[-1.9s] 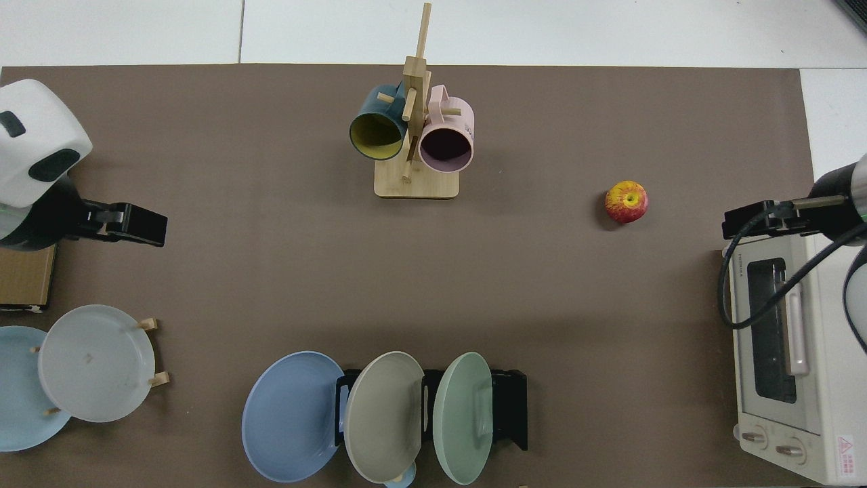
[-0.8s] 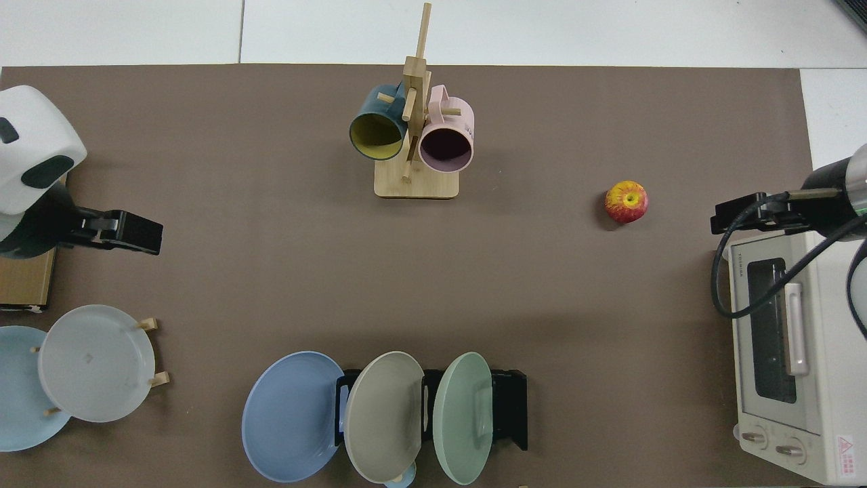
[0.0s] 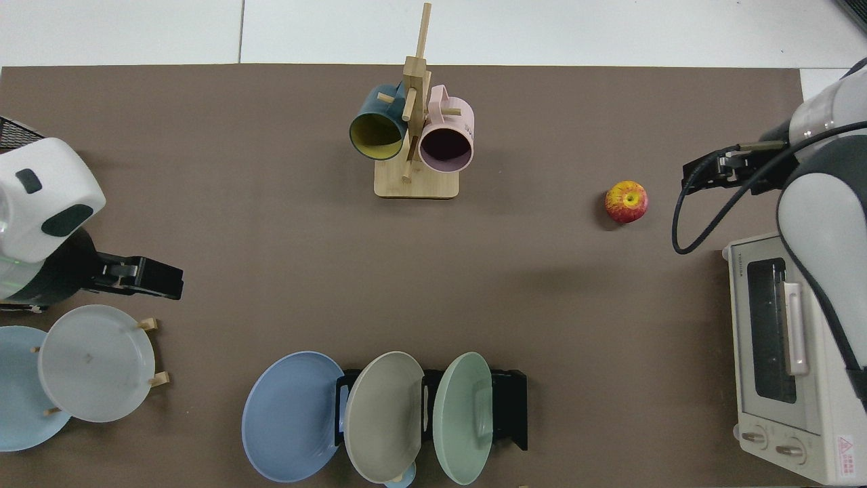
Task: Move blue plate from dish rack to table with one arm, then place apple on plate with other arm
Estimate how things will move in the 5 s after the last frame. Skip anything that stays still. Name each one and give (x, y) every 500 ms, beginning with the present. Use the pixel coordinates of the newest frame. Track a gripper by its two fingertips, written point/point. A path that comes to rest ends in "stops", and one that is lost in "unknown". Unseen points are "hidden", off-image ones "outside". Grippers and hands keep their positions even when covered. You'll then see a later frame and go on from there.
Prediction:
blue plate: (294, 416) (294, 416) (294, 416) (294, 416) (294, 416) (302, 417) (303, 418) (301, 416) (287, 415) (266, 379) (272, 315)
red-yellow apple: (626, 202) (626, 202) (626, 202) (626, 202) (626, 202) (626, 202) hidden hidden hidden (639, 199) (667, 202)
robot's left gripper: (175, 290)/(99, 285) (212, 357)/(145, 350) (249, 393)/(194, 387) (281, 418)/(228, 412) (301, 428)/(247, 421) (325, 438)/(269, 431) (313, 432)/(273, 426) (284, 420)/(276, 418) (276, 416)/(268, 415) (242, 388)/(233, 387) (220, 321)/(211, 321)
robot's right gripper: (753, 188)/(689, 188) (707, 167)/(649, 168) (677, 164)/(624, 166) (663, 179)/(614, 182) (652, 185)/(605, 189) (644, 192)/(600, 197) (642, 196)/(598, 200) (636, 199)/(602, 203) (638, 196)/(604, 200) (653, 188)/(616, 193) (683, 193)/(639, 200)

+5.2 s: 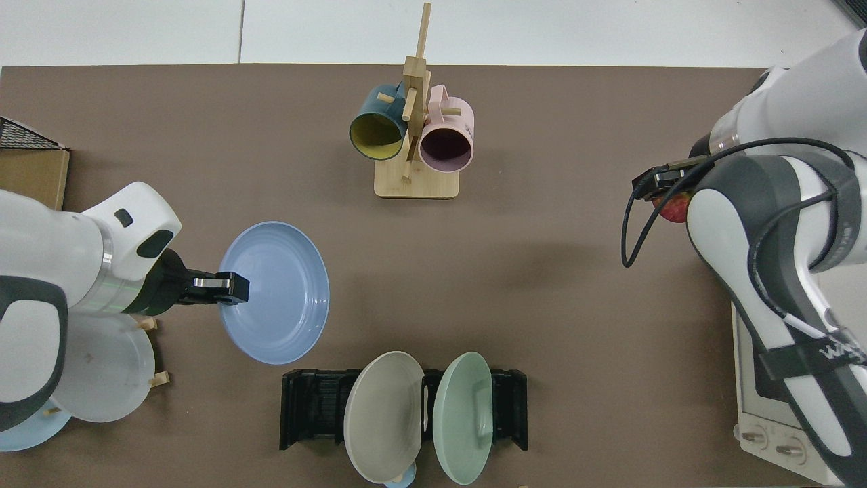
blue plate: (274, 293) (331, 273) (373, 270) (391, 266) (403, 264) (410, 264) stops
red-yellow apple: (676, 203) (673, 205) (654, 209) (619, 218) (584, 231) (552, 244) (507, 263) (451, 285) hidden (415, 289) hidden
robot's left gripper: (238, 300)/(231, 300) (295, 276)/(290, 276) (338, 276)/(334, 277) (362, 272)/(358, 273) (376, 264)/(354, 268) (374, 264)/(346, 268) (291, 265)/(243, 260) (196, 259)/(127, 251) (167, 263)/(91, 254) stops
robot's right gripper: (691, 189)/(647, 196) (690, 189)/(645, 196) (671, 194)/(626, 200) (646, 206)/(601, 210) (607, 221)/(561, 222) (578, 235)/(531, 234) (540, 253)/(493, 251) (466, 280)/(422, 274) (435, 286)/(395, 280) stops

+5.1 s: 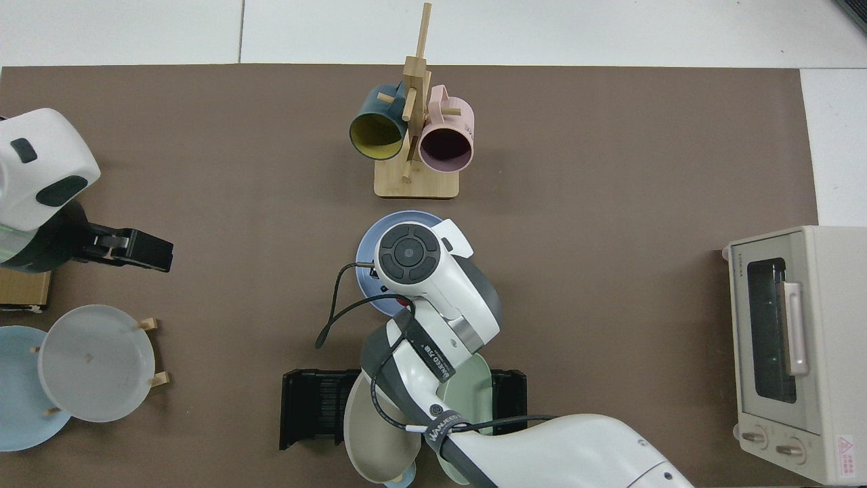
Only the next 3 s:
robot's right gripper: (434, 285)/(397, 278) (442, 280)/(392, 270) (474, 255)/(414, 247) (593, 214)/(532, 216) (715, 193)/(653, 203) (767, 204)/(700, 217) (781, 207)/(713, 215)

